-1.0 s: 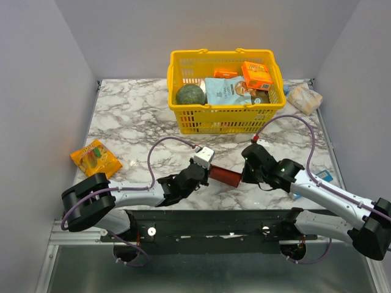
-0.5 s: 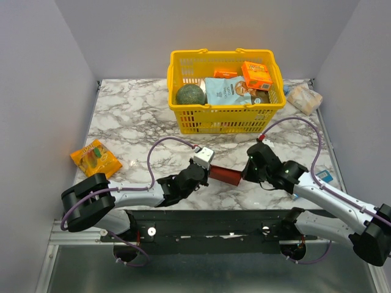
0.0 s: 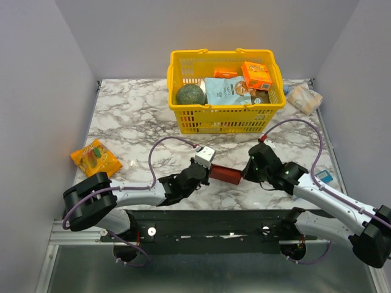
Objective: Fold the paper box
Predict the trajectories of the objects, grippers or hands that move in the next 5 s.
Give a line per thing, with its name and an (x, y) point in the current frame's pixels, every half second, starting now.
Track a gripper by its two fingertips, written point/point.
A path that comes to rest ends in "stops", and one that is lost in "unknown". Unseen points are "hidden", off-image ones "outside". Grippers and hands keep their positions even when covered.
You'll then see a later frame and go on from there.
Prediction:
robot's left gripper: (211, 168)/(211, 168) (211, 167)/(211, 167) (212, 168)/(212, 168) (212, 168)/(212, 168) (212, 168)/(212, 168) (212, 168)/(212, 168) (212, 168)/(212, 168) (212, 168)/(212, 168) (210, 168)/(210, 168) (200, 180)/(205, 184) (197, 177)/(208, 183)
robot's right gripper: (241, 174)/(241, 174) (242, 175)/(242, 175) (234, 168)/(249, 173) (235, 168)/(246, 176) (235, 172)/(243, 179) (235, 167)/(244, 176) (235, 168)/(243, 178) (235, 170)/(242, 178) stops

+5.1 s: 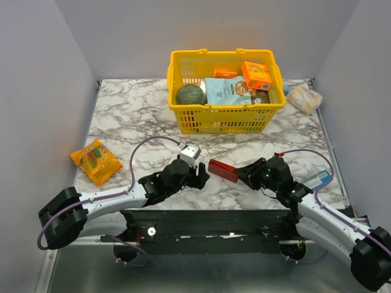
red paper box: (224, 171) (224, 171) (224, 171) (224, 171) (224, 171) (225, 170) (227, 168) (226, 171) (227, 178) (227, 182) (227, 182)
robot's left gripper: (196, 170)/(209, 176) (203, 156)/(214, 157) (208, 156)/(215, 156) (211, 157)/(214, 157) (211, 158)/(213, 159) (212, 159)/(213, 159) (215, 157)/(216, 158) (213, 161)/(213, 162) (206, 172)/(214, 175) (189, 170)/(206, 176) (140, 145)/(158, 140)
robot's right gripper: (236, 171)/(239, 176) (236, 171)/(239, 176) (237, 171)/(239, 176) (237, 171)/(239, 176) (237, 172)/(240, 176) (238, 172)/(241, 175) (239, 171)/(242, 174) (240, 171)/(242, 174) (245, 178)/(249, 181) (242, 174)/(256, 180) (275, 137)/(290, 146)

